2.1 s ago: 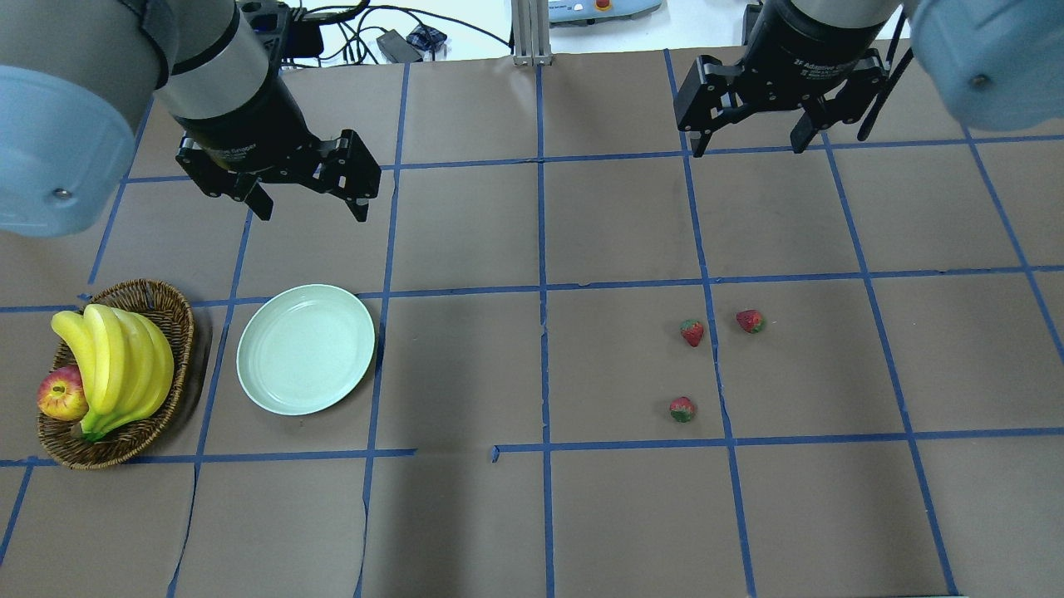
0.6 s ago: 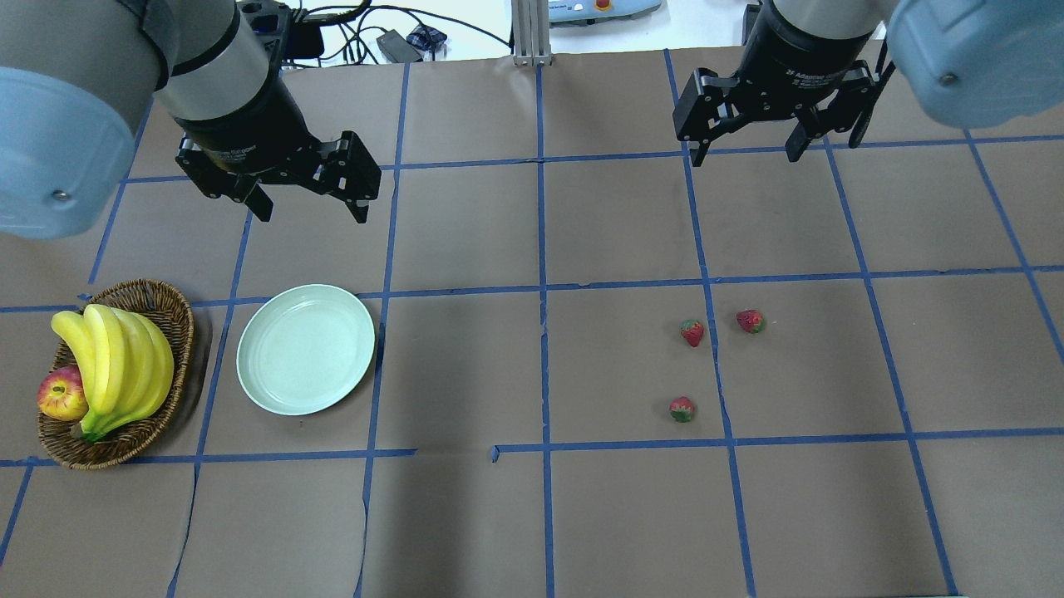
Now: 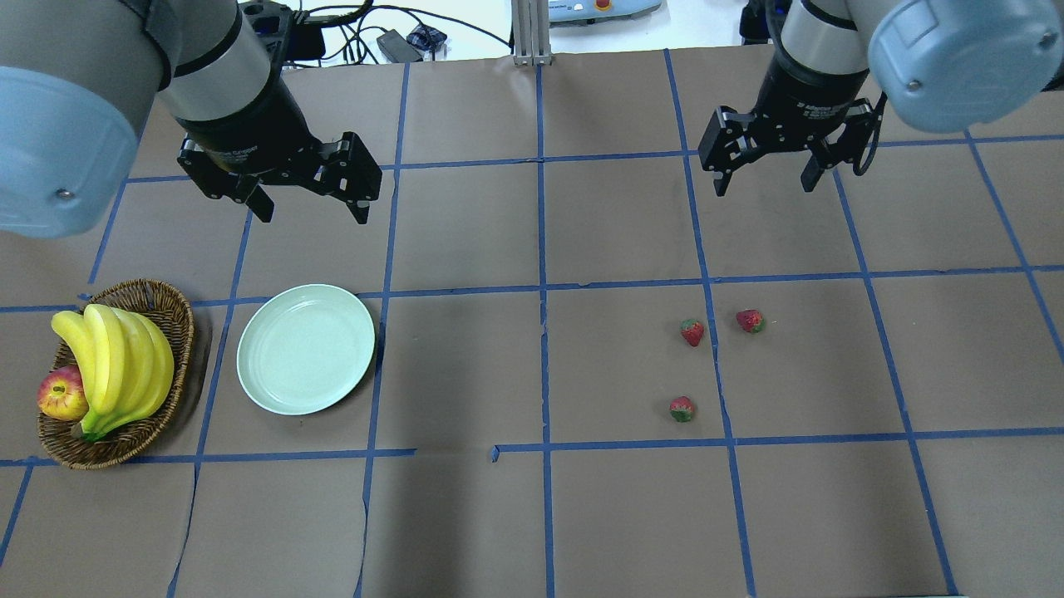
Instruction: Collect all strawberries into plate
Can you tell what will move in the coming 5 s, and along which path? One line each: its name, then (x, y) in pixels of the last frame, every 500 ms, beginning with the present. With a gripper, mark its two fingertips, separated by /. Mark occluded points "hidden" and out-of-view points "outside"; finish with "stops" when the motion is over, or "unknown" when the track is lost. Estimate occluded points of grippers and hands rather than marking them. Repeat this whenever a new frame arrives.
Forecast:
red strawberry: (752, 321) (752, 321) (752, 321) (718, 309) (674, 294) (621, 291) (540, 323) (517, 334) stops
robot's right gripper: (734, 207)/(811, 206) (729, 271)/(793, 271) (737, 317)/(797, 312) (744, 319)/(774, 317) (724, 272)/(745, 272) (599, 290)/(621, 291) (514, 326)/(536, 326) (495, 352)/(522, 350) (527, 321)/(587, 318) (634, 287)/(696, 294) (668, 307)/(728, 316)

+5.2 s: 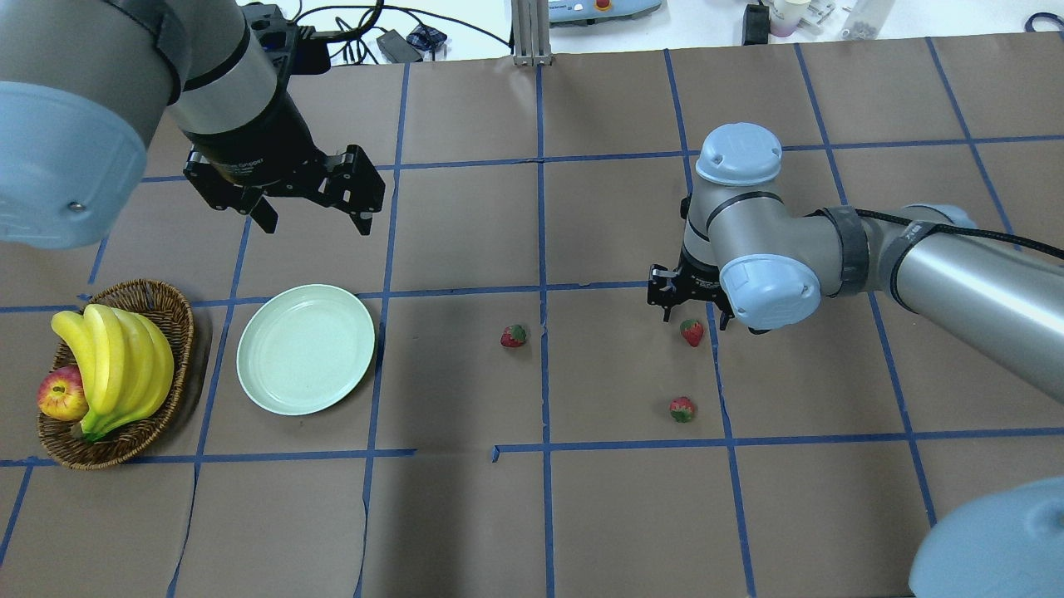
red strawberry: (692, 332) (690, 319) (661, 296) (569, 294) (501, 328) (489, 348) (477, 368) stops
red strawberry: (682, 409) (682, 409) (682, 409) (682, 409) (682, 409) (682, 409) (682, 409) (682, 409) (682, 409) (684, 410) (669, 391)
robot's right gripper: (669, 313)/(725, 322) (684, 321)/(706, 324) (661, 280)/(683, 283) (553, 280)/(575, 283) (469, 333)/(491, 337) (470, 359)/(492, 361) (467, 336)/(524, 344) (560, 346)/(625, 344) (647, 385)/(713, 378) (665, 396)/(714, 394) (675, 402)/(694, 402)

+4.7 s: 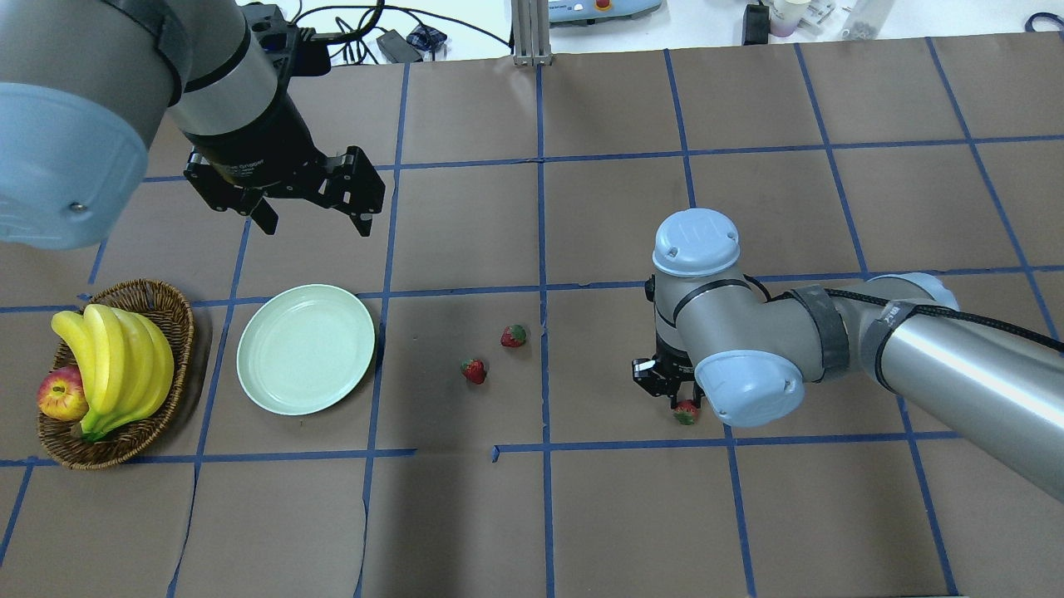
red strawberry: (685, 410) (654, 372) (622, 336) (555, 342) (487, 349) (438, 355) stops
robot's right gripper: (674, 401)/(699, 400) (671, 391)/(690, 391) (614, 324)/(633, 327) (497, 311)/(514, 316) (441, 330)/(456, 335) (433, 342)/(454, 349) (440, 322)/(501, 332) (566, 268)/(638, 270) (669, 225)/(756, 220) (705, 179)/(798, 182) (701, 180)/(795, 190)

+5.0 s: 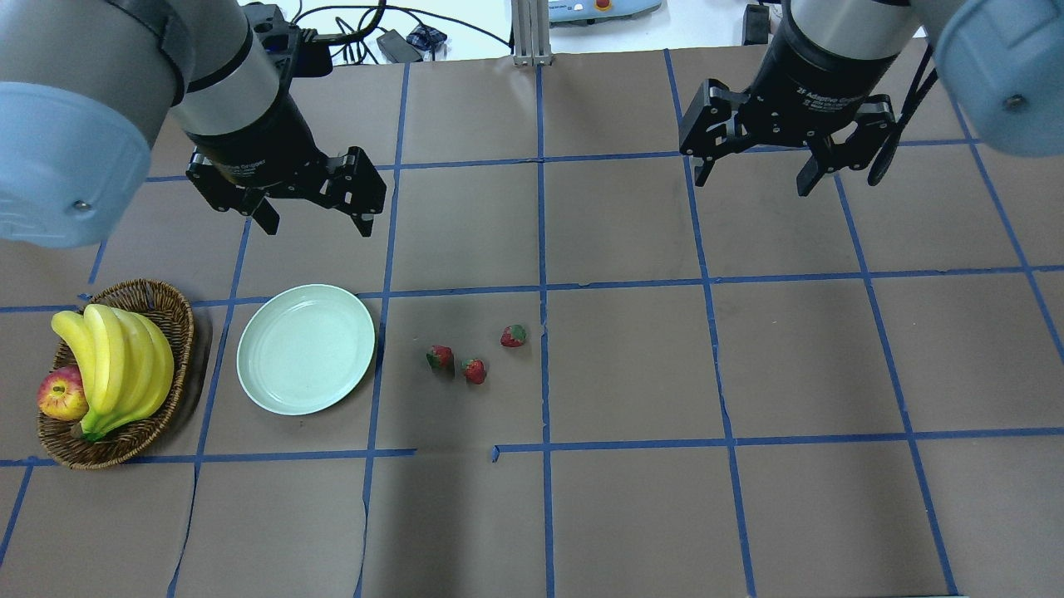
red strawberry: (441, 359) (441, 359) (441, 359) (441, 359) (441, 359) (441, 359) (439, 357) (437, 355) (415, 329) (345, 317) (328, 339)
robot's left gripper: (279, 228)/(365, 229) (279, 229)/(365, 230) (279, 229)/(365, 230) (292, 244)/(375, 244) (346, 280)/(416, 275) (393, 332)/(452, 327) (408, 358)/(462, 354) (422, 360)/(453, 358) (416, 333)/(438, 333) (339, 325)/(361, 327) (313, 347)/(350, 351)
robot's right gripper: (702, 179)/(796, 188) (710, 182)/(800, 185) (714, 212)/(802, 214) stops

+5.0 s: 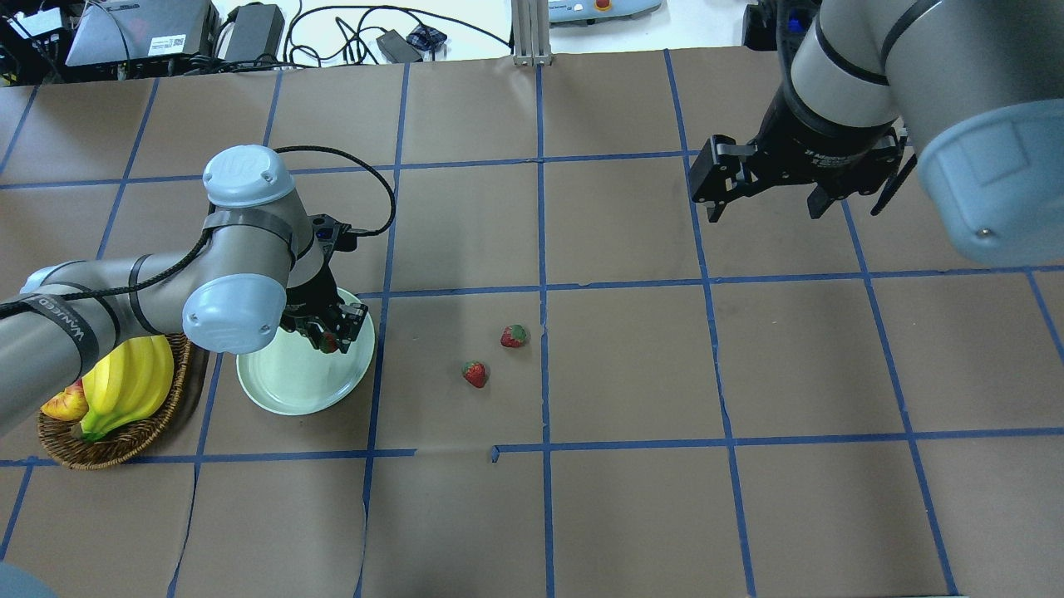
red strawberry: (474, 374) (474, 374) (474, 374) (474, 374) (421, 357) (365, 338) (314, 325) (301, 341) hidden hidden hidden
robot's left gripper: (312, 346)/(352, 351) (361, 335)/(422, 338) (430, 360)/(486, 357) (447, 372)/(494, 368) (458, 369)/(479, 368) (400, 334)/(421, 334) (302, 323)/(324, 325) (289, 338)/(332, 340) (371, 310)/(432, 305) (469, 315)/(521, 304) (491, 345)/(534, 336)

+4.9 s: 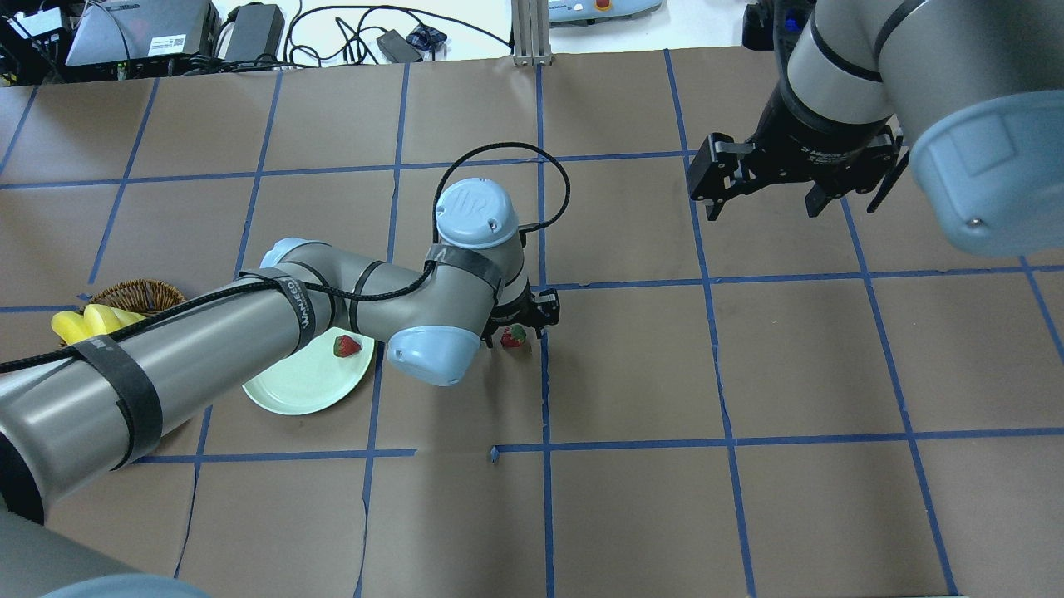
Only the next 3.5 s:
red strawberry: (514, 336) (514, 334) (465, 316) (378, 322) (317, 343) (286, 346) (280, 332) (276, 322)
robot's left gripper: (490, 340)/(536, 331) (502, 341)/(525, 337) (452, 322)/(476, 321) (332, 338)/(357, 340) (289, 359)/(316, 361) (276, 296)/(341, 301) (303, 218)/(382, 223) (291, 184)/(380, 183)

